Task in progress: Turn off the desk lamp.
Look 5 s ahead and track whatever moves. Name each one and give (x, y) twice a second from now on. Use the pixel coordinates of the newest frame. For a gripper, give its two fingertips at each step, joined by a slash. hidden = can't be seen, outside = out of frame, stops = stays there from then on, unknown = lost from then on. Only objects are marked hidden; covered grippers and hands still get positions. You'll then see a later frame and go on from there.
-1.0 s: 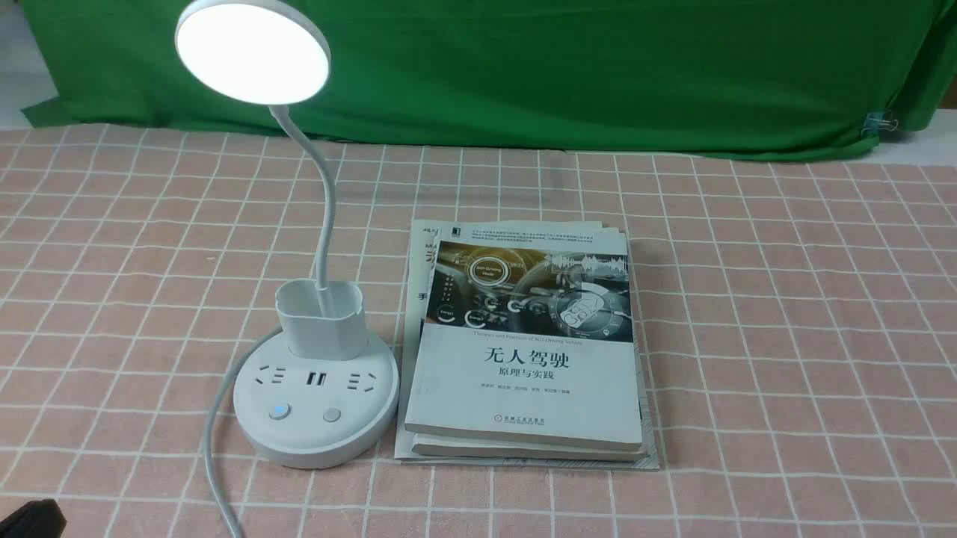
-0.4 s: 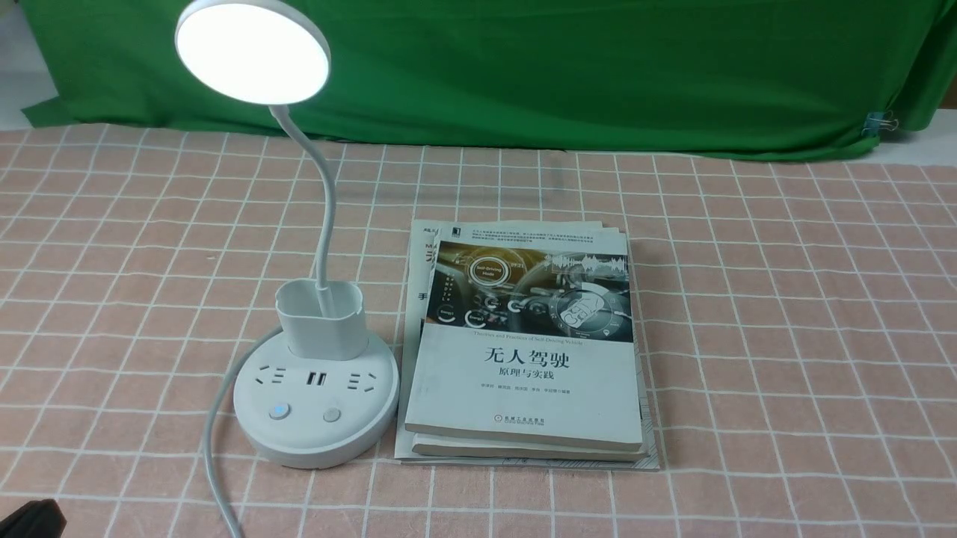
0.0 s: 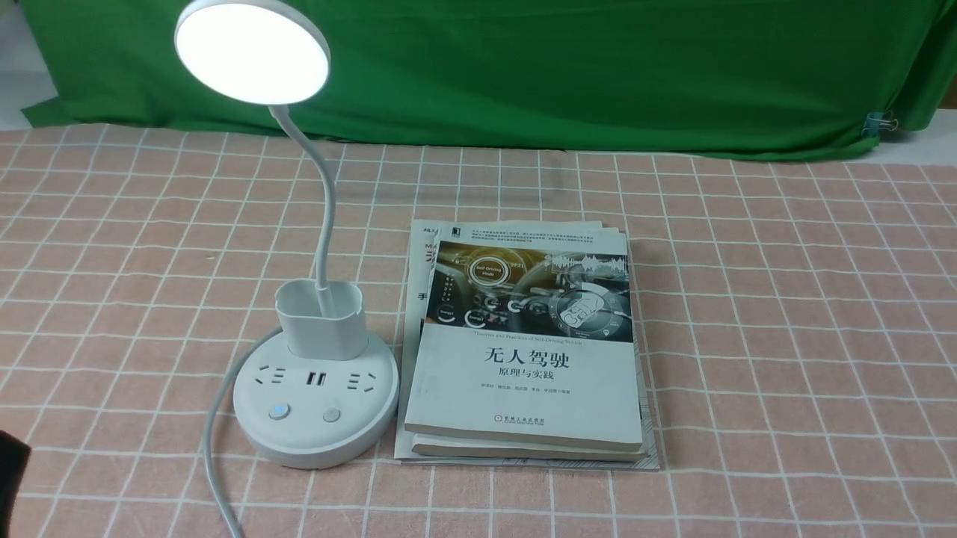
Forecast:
robot's left gripper: outside outside (59, 449)/(60, 449) (233, 475)/(234, 475) (325, 402)/(326, 402) (335, 402)/(336, 402) (334, 413)/(335, 413) (330, 391)/(331, 391) (337, 406)/(338, 406) (325, 385)/(326, 386) (229, 392)/(230, 392)

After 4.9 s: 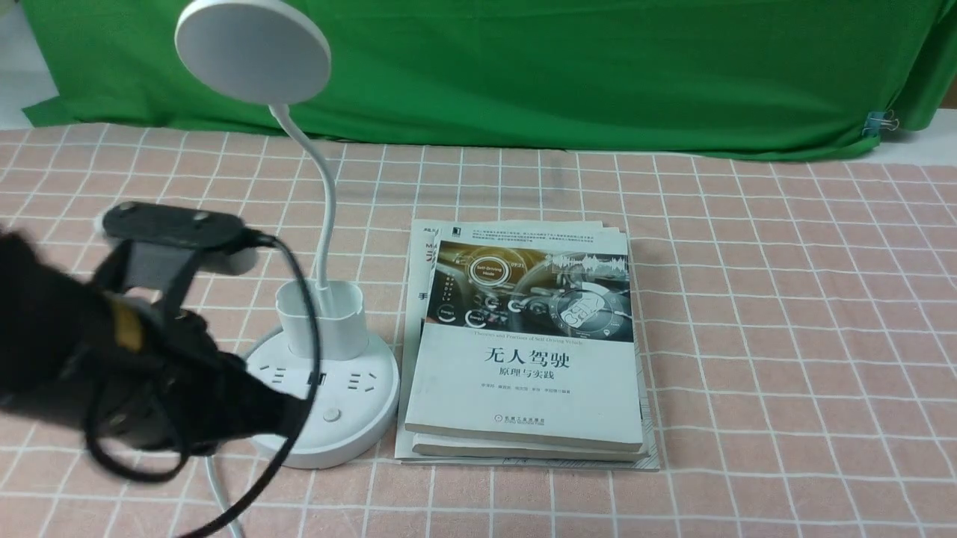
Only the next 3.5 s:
robot's left gripper: (243, 402)/(244, 402) (178, 443)/(179, 444) (164, 429)/(165, 429) (7, 475)/(8, 475) (9, 502)/(10, 502) stops

